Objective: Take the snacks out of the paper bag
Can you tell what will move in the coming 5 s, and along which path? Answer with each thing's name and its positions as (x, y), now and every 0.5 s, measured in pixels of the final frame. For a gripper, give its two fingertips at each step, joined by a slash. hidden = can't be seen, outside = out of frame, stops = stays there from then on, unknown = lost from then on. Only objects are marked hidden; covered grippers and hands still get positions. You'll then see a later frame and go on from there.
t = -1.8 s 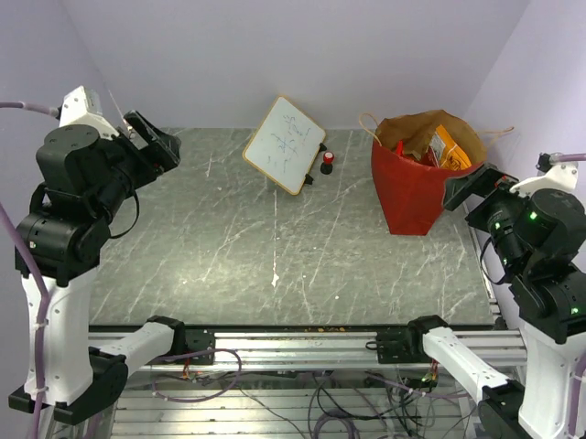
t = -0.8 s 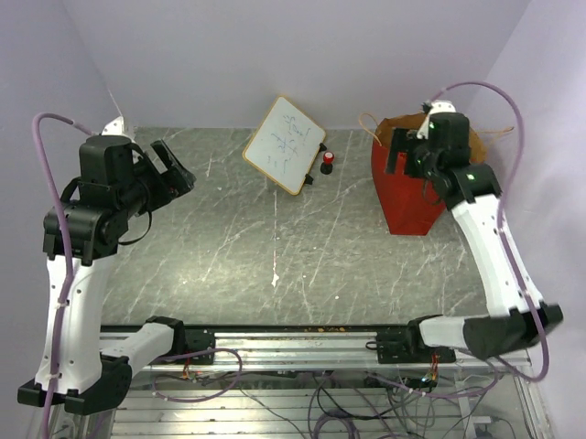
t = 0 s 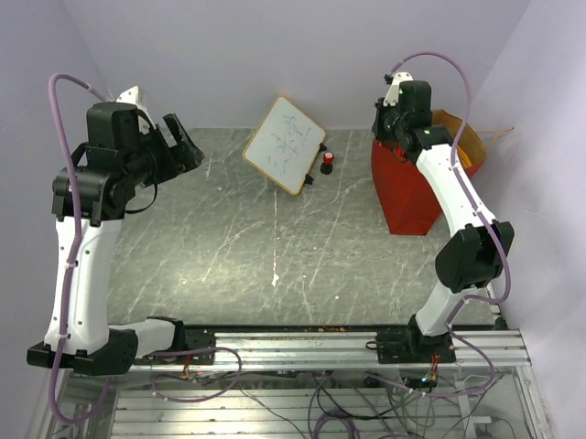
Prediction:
red paper bag: (424, 170) (420, 174) (378, 193) (333, 212) (331, 213) (331, 213) (331, 213) (316, 218) (250, 229) (212, 236) (216, 239)
orange chip bag: (449, 155) (444, 155) hidden hidden hidden (349, 194) (349, 194) (338, 203) (275, 226) (239, 241) (249, 246)
red Doritos bag: hidden hidden hidden hidden hidden (336, 207) (336, 207) (326, 216) (261, 237) (224, 247) (233, 248)
small red snack packet: (399, 151) hidden hidden (300, 219) (300, 219) (300, 219) (300, 219) (287, 221) (224, 222) (191, 222) (204, 223)
robot's left gripper: (171, 167)/(202, 155) (181, 161)/(211, 148) (183, 194)/(211, 181) (207, 223)/(224, 203) (235, 219)/(249, 198) (261, 215)/(282, 199) (273, 220)/(289, 212) (273, 212)/(273, 212) (195, 180)/(195, 180) (186, 176)/(186, 176) (203, 167)/(203, 167)
robot's right gripper: (372, 129)/(374, 129) (362, 147)/(363, 147) (290, 212)/(291, 212) (265, 226)/(295, 211) (341, 156)/(378, 154) (378, 137)/(403, 146) (369, 142)/(374, 144) (369, 153)/(370, 153) (290, 197)/(291, 197) (271, 226)/(272, 226) (305, 191)/(333, 196)

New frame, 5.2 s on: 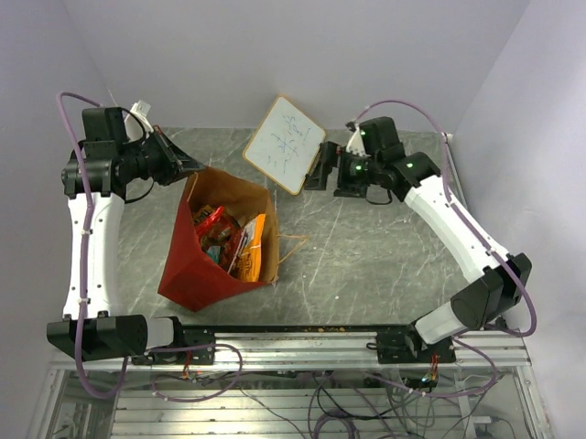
orange chip bag: (252, 249) (249, 249) (245, 250) (243, 245) (241, 229) (266, 198) (324, 168) (352, 239) (321, 235) (352, 252) (351, 256)
red Doritos bag: (235, 250) (233, 250) (230, 248) (226, 244) (217, 240) (222, 244) (226, 246) (235, 245) (225, 245) stops
small red snack packet: (209, 223) (206, 223) (203, 223) (201, 223) (201, 221) (205, 227) (208, 229) (223, 228) (213, 227) (208, 226) (208, 226)
robot's right gripper: (304, 187)/(332, 194) (248, 217)/(272, 218) (242, 254)/(251, 254) (237, 238)/(239, 238) (229, 217)/(230, 217) (257, 175)/(258, 176) (334, 136)/(335, 136) (338, 208)/(339, 208) (355, 231)/(356, 232) (394, 249)/(404, 252) (353, 203)/(375, 210)

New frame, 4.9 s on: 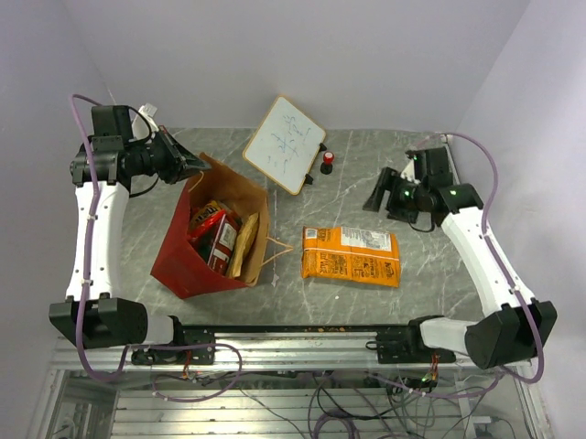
tan and teal chip bag: (244, 245) (244, 247) (242, 249) (243, 251) (242, 250) (238, 245) (240, 222) (255, 187) (308, 203) (360, 219) (341, 231)
red Doritos bag: (223, 243) (223, 244) (221, 245) (224, 247) (224, 246) (218, 243) (217, 245) (233, 255) (239, 256) (245, 256) (248, 257)
small red snack packet: (208, 226) (208, 226) (207, 226) (209, 229) (208, 229) (202, 228) (200, 229) (210, 234) (213, 234) (215, 233) (218, 235)
robot's left gripper: (210, 166)/(210, 166) (210, 164)/(210, 164) (211, 174)/(211, 174) (210, 183)/(210, 183) (210, 186)/(210, 186) (206, 179)/(206, 179) (204, 177)/(204, 177) (201, 173)/(201, 173) (201, 170)/(201, 170) stops
robot's right gripper: (364, 208)/(386, 216) (253, 216)/(267, 216) (233, 246)/(250, 246) (237, 250)/(254, 251) (247, 247)/(250, 247) (238, 238)/(240, 239) (222, 205)/(223, 205) (251, 156)/(252, 156) (337, 115)/(338, 115) (414, 170)/(416, 170) (350, 210)/(351, 210)

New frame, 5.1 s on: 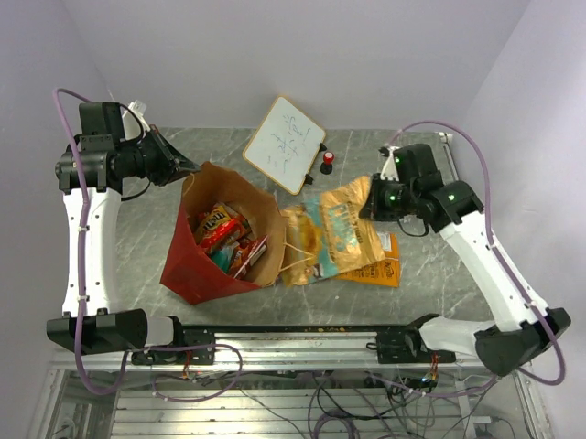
tan and teal chip bag: (331, 232) (369, 253) (382, 259) (383, 259) (382, 259) (371, 257) (360, 256) (354, 255) stops
robot's left gripper: (199, 167)/(199, 167) (199, 170)/(199, 170) (199, 170)/(199, 170) (199, 170)/(199, 170) (199, 171)/(199, 171) (199, 171)/(199, 171) (207, 178)/(207, 178) (211, 187)/(211, 187) stops
robot's right gripper: (360, 214)/(362, 215) (396, 239)/(397, 240) (419, 237)/(439, 244) (336, 230)/(357, 232) (324, 244)/(342, 246) (334, 245)/(336, 245) (305, 216)/(326, 218) (272, 237)/(283, 220) (268, 268)/(259, 240) (260, 275)/(246, 254) (251, 272)/(247, 268)

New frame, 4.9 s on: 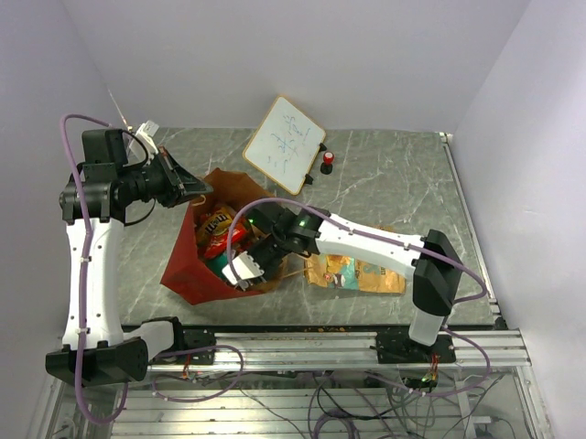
red Doritos bag: (247, 262) (238, 263) (284, 227) (338, 189) (400, 186) (400, 239) (387, 245) (370, 248) (359, 251) stops
robot's right gripper: (252, 274)/(246, 267) (243, 253)/(243, 251) (248, 206)/(248, 204) (346, 138)/(348, 137) (426, 169)/(428, 169) (423, 201)/(425, 202) (376, 225)/(378, 225) (339, 227)/(341, 228) (323, 236)/(325, 237) (313, 213)/(327, 213) (269, 202)/(282, 190)

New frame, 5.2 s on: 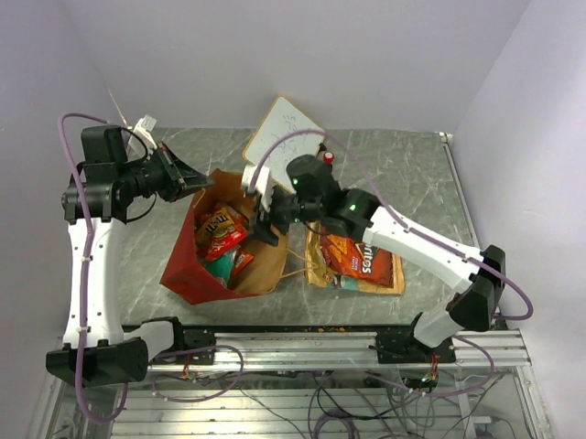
small red snack packet: (225, 242) (225, 245) (225, 246) (224, 245) (226, 237) (257, 209) (337, 186) (354, 212) (371, 238) (382, 253) (381, 243)
robot's right gripper: (247, 234)/(253, 211) (237, 264)/(225, 239) (225, 254)/(220, 245) (221, 251)/(220, 248) (229, 233)/(228, 231) (271, 206)/(271, 204) (357, 183)/(359, 183) (394, 222)/(395, 223) (387, 241)/(389, 242) (369, 242)/(370, 242) (376, 228)/(377, 228)

